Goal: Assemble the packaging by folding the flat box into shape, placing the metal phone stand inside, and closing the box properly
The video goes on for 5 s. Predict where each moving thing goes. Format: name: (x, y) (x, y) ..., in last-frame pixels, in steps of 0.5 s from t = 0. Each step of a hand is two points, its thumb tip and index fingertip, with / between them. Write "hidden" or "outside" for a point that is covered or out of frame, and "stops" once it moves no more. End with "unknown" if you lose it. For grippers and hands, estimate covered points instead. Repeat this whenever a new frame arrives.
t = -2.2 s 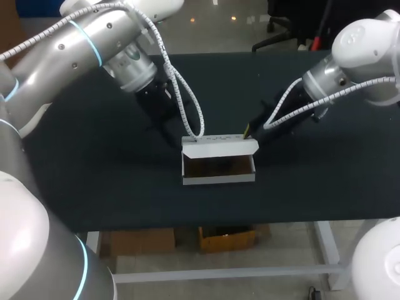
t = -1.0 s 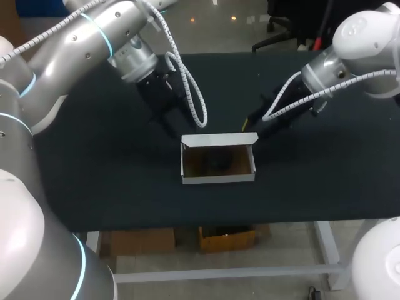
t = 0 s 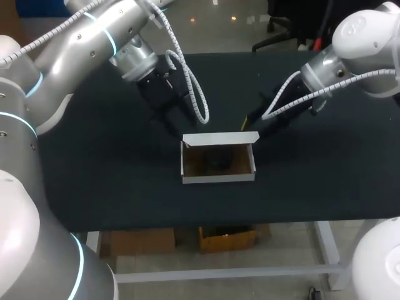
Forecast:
robot's left gripper: (188, 132) (187, 134) (186, 136) (186, 140) (184, 142) (180, 140) (176, 128) (185, 123) (188, 132) (194, 131) (191, 137)
robot's right gripper: (251, 134) (251, 135) (251, 137) (252, 142) (253, 144) stops

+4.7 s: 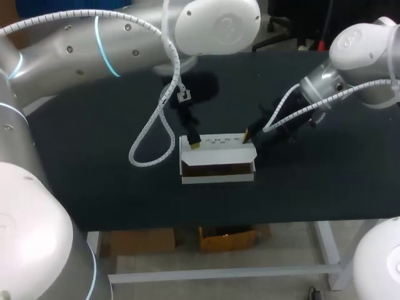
robot's left gripper: (192, 131) (192, 141) (195, 144) (195, 145) (197, 147) (198, 148) (199, 151) (202, 152) (202, 154) (202, 158) (203, 159)

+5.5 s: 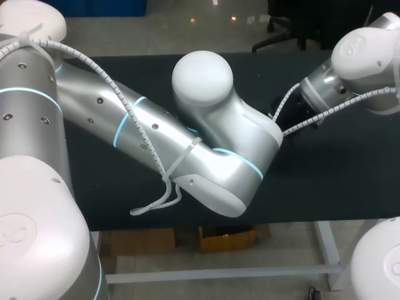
robot's left gripper: (203, 159) (202, 159) (202, 159) (200, 156) (191, 150) (190, 153) (190, 158) stops
robot's right gripper: (252, 149) (251, 155) (251, 157) (250, 157) (250, 158) (251, 159) (252, 162) (252, 166) (253, 159) (250, 164) (250, 162)

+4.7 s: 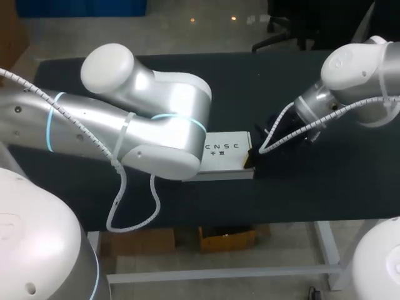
flat brown cardboard box blank: hidden hidden hidden hidden (380, 6) (378, 6) (376, 6) (372, 6) (369, 6) (367, 6) hidden
robot's left gripper: (190, 164) (189, 158) (190, 163) (205, 174) (211, 177) (213, 176) (220, 186) (221, 188) (222, 188) (226, 189) (222, 186)
robot's right gripper: (250, 165) (254, 154) (279, 135) (317, 123) (329, 123) (332, 115) (340, 108) (341, 103) (339, 97) (339, 95) (337, 94)

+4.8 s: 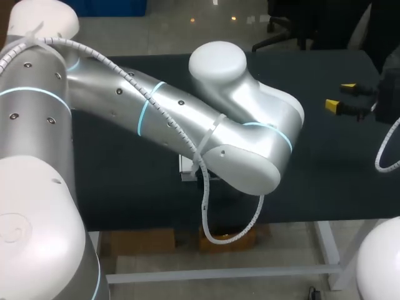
white cardboard box: (217, 156) (217, 156) (216, 155) (215, 150) (213, 141) (210, 131) (209, 127) (209, 125) (208, 123) (207, 119) (206, 110)
flat brown cardboard box blank: hidden hidden hidden (373, 11) (371, 9) (371, 6) (356, 5) (340, 4) (337, 3) (351, 7) (352, 13)
robot's left gripper: (224, 188) (221, 181) (220, 177) (219, 172) (218, 161) (214, 148) (212, 142) (212, 142) (211, 139) (213, 133) (213, 125)
robot's right gripper: (339, 95) (337, 92) (335, 86) stops

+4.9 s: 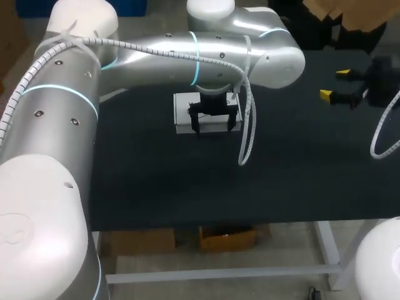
white cardboard box: (207, 112) (204, 101) (201, 90) (201, 82) (200, 79) (200, 78) (200, 67) (185, 45) (151, 27) (133, 25) (144, 23)
flat brown cardboard box blank: (351, 11) (354, 20) (348, 21) (350, 22) (322, 20) (299, 17) (301, 16) (302, 19) (278, 27) (247, 74) (226, 100)
hand on the left: outside outside outside outside (186, 52)/(175, 55) (190, 61)/(179, 63) (191, 52)/(178, 55) (179, 29)/(163, 33) (144, 13)/(129, 17) (127, 12)/(113, 15) (135, 9)/(121, 15)
hand on the right: outside (367, 3)/(374, 6) (354, 4)/(359, 7) outside outside outside outside outside outside (247, 46)/(262, 52) (227, 26)/(236, 38)
robot's left gripper: (214, 127) (209, 115) (206, 101) (206, 92) (205, 88) (194, 93) (173, 85) (151, 92) (139, 94) (134, 95) (127, 92)

